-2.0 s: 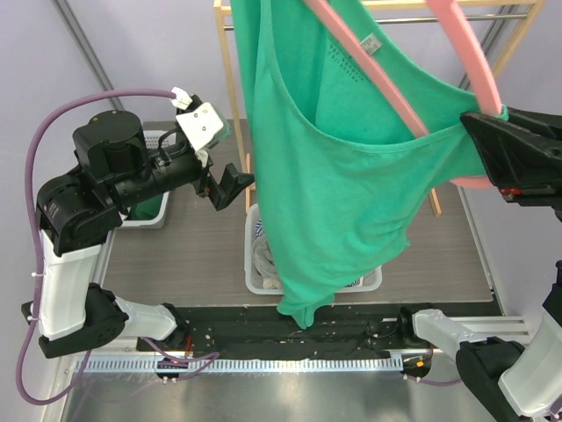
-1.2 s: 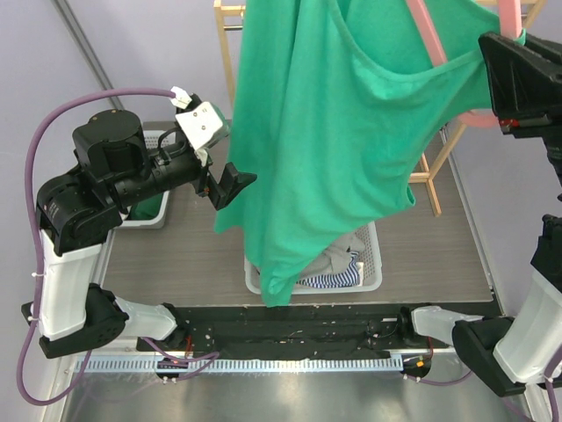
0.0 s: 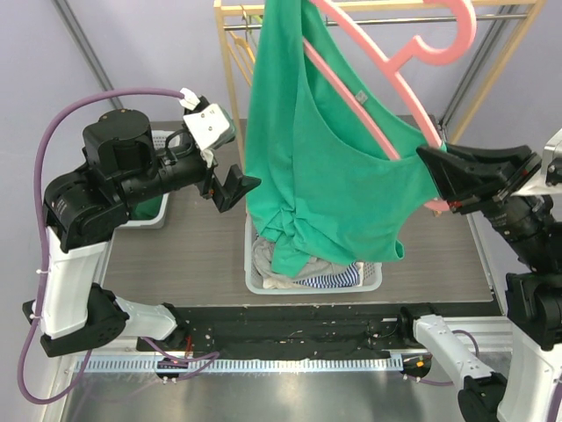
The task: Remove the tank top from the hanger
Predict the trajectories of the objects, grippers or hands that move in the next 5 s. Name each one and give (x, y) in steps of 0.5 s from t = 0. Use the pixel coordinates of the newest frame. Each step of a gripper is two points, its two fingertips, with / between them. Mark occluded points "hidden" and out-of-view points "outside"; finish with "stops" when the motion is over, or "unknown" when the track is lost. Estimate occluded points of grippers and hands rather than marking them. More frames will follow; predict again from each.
green tank top: (329, 163) (331, 180) (335, 193) (331, 181) (323, 213) (321, 233) (320, 234) (316, 229) (315, 228) (313, 227) (309, 226)
large pink plastic hanger: (376, 81) (388, 126) (403, 165) (369, 116) (323, 161) (311, 187) (302, 187) (296, 182) (294, 180) (292, 178) (288, 177)
robot's left gripper: (236, 137)/(261, 178) (235, 138)/(260, 179) (236, 139)/(261, 180) (236, 140)/(260, 181) (215, 143)/(239, 189) (235, 150)/(249, 194) (259, 159)/(260, 198) (233, 143)/(246, 187) (247, 142)/(249, 190) (250, 169)/(250, 200) (252, 178)/(252, 188)
robot's right gripper: (423, 140)/(427, 136) (420, 190)/(423, 187) (471, 231)/(476, 226) (422, 158)/(426, 154) (377, 189)/(379, 185) (372, 202)/(373, 198) (356, 196)/(357, 192) (358, 193)/(359, 189) (359, 193)/(360, 188) (358, 185)/(359, 180) (350, 184)/(351, 180)

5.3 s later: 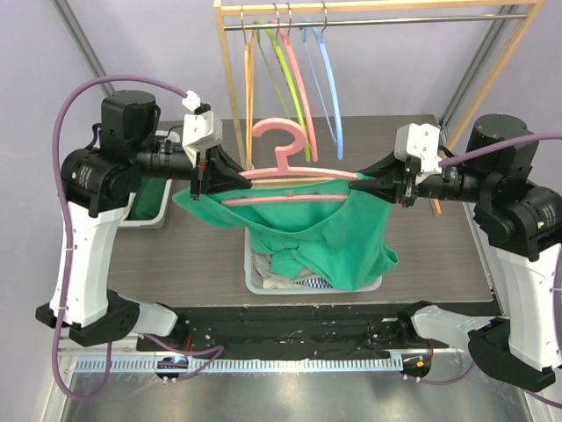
green tank top: (306, 226) (302, 214) (301, 211) (300, 212) (299, 211) (297, 212) (299, 211) (304, 212) (302, 216) (298, 231) (301, 234)
large pink plastic hanger: (284, 178) (286, 163) (288, 158) (288, 159) (287, 160) (287, 162) (288, 161) (289, 160) (296, 158) (328, 177) (333, 198)
robot's left gripper: (252, 180)/(252, 181) (252, 167)/(253, 168) (255, 162)/(255, 164) (255, 164)/(255, 165) (254, 165)/(255, 167) (255, 166)/(255, 168) (255, 165)/(255, 167) (254, 166)/(255, 168) (258, 162)/(258, 163) (292, 177)/(292, 179) (300, 192)/(300, 194)
robot's right gripper: (349, 181)/(350, 176) (351, 168)/(369, 138) (406, 186)/(435, 165) (372, 182)/(391, 171) (364, 166)/(378, 159) (367, 161)/(367, 161) (408, 147)/(408, 147) (431, 145)/(431, 145) (391, 170)/(404, 169) (404, 208)/(429, 186) (388, 215)/(403, 193)

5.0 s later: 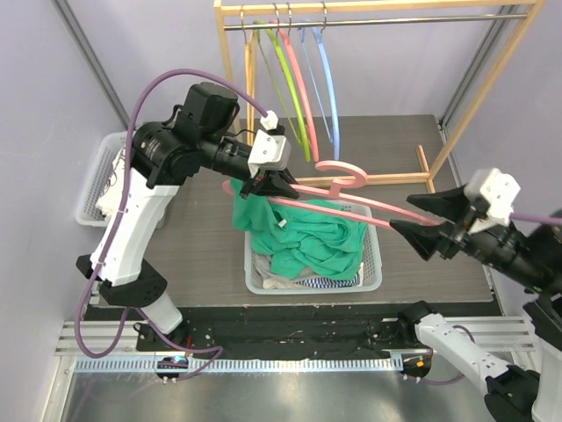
green tank top: (301, 234) (300, 234) (299, 232) (299, 228) (299, 225) (298, 223) (297, 223) (298, 224) (299, 226) stops
large pink plastic hanger: (334, 198) (331, 201) (331, 204) (336, 200) (330, 191) (330, 193) (331, 195) (332, 195) (335, 200) (352, 215) (350, 213)
robot's left gripper: (301, 192)/(300, 194) (297, 195)/(297, 196) (298, 178)/(294, 208) (242, 142)/(261, 182) (237, 153)/(257, 183) (252, 158)/(253, 159) (245, 150)/(254, 162) (254, 161)/(260, 168) (248, 133)/(248, 133) (249, 130)/(251, 133) (261, 161)/(270, 175)
robot's right gripper: (390, 216)/(406, 194) (385, 216)/(395, 200) (383, 221)/(384, 219) (385, 219)/(386, 218) (377, 209)/(378, 207) (377, 212)/(378, 210) (380, 214)/(381, 212) (379, 214)/(380, 212) (380, 216)/(381, 214) (406, 237)/(407, 236) (398, 233)/(399, 231)

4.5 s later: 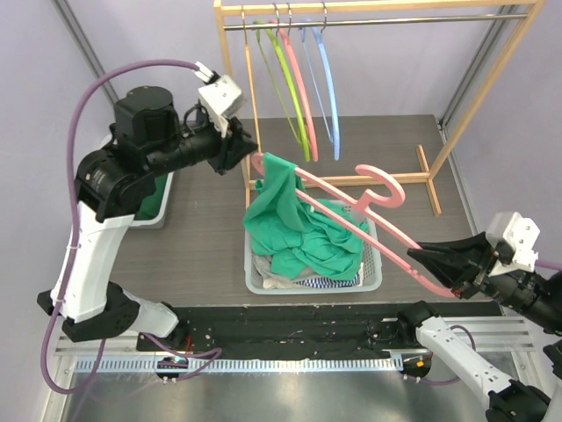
green tank top: (301, 228) (302, 230) (302, 229) (302, 229) (301, 229) (300, 225) (295, 222) (304, 234) (308, 242) (308, 245) (308, 249)
large pink plastic hanger: (355, 217) (349, 213) (344, 204) (336, 200) (335, 201) (335, 204) (354, 223) (477, 198) (481, 179) (484, 185) (476, 185)
robot's left gripper: (253, 137)/(259, 144) (255, 156)/(266, 171) (251, 165)/(263, 183) (265, 170)/(279, 189) (274, 176)/(276, 178) (261, 159)/(261, 159) (242, 150)/(242, 150) (304, 192)/(304, 192) (347, 208)/(347, 208) (307, 224)/(307, 224) (293, 245)/(293, 245)
robot's right gripper: (410, 241)/(411, 239) (398, 230)/(399, 229) (390, 219)/(391, 217) (382, 219)/(383, 217) (381, 221)/(382, 220) (382, 223)/(383, 222) (409, 248)/(410, 246) (521, 265)/(523, 263) (507, 229)/(510, 229) (505, 232)/(507, 231) (495, 221)/(497, 221)

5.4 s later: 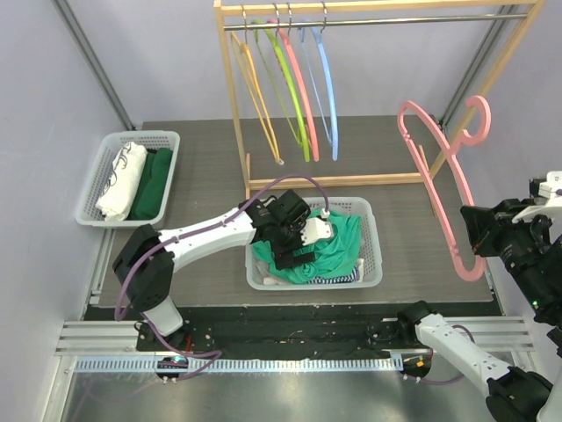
large pink plastic hanger: (445, 176) (421, 144) (404, 98) (389, 77) (383, 76) (379, 75) (378, 74) (380, 77) stops
robot's left gripper: (286, 236)/(291, 265) (287, 203)/(300, 233) (276, 178)/(292, 214) (256, 175)/(273, 214) (254, 170)/(273, 210) (256, 160)/(276, 200) (255, 158)/(275, 197) (254, 176)/(273, 212) (257, 211)/(272, 241) (260, 209)/(274, 231) (259, 227)/(271, 244)
robot's right gripper: (466, 204)/(468, 204) (442, 168)/(444, 168) (421, 119)/(423, 119) (403, 86)/(405, 86) (393, 89)/(395, 89) (390, 92)/(392, 92) (381, 118)/(411, 116) (413, 157)/(457, 153) (360, 222)/(385, 215) (340, 206)/(340, 206) (318, 225)/(318, 225)

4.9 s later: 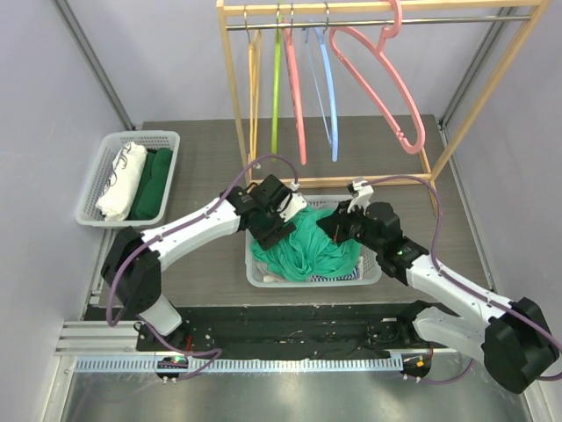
robot's left gripper: (257, 224)/(270, 242) (264, 233)/(275, 250) (264, 232)/(275, 251) (256, 218)/(273, 244) (241, 214)/(256, 245) (207, 160)/(230, 200) (203, 155)/(233, 180) (161, 139)/(193, 142) (168, 130)/(197, 132) (183, 156)/(207, 158) (184, 169)/(210, 167)
robot's right gripper: (319, 221)/(319, 221) (327, 232)/(327, 232) (325, 234)/(325, 234) (338, 239)/(351, 240) (356, 206)/(389, 210) (411, 169)/(451, 180) (436, 166)/(480, 181) (439, 165)/(483, 182) (465, 115)/(502, 137) (438, 153)/(469, 171) (417, 163)/(449, 179)

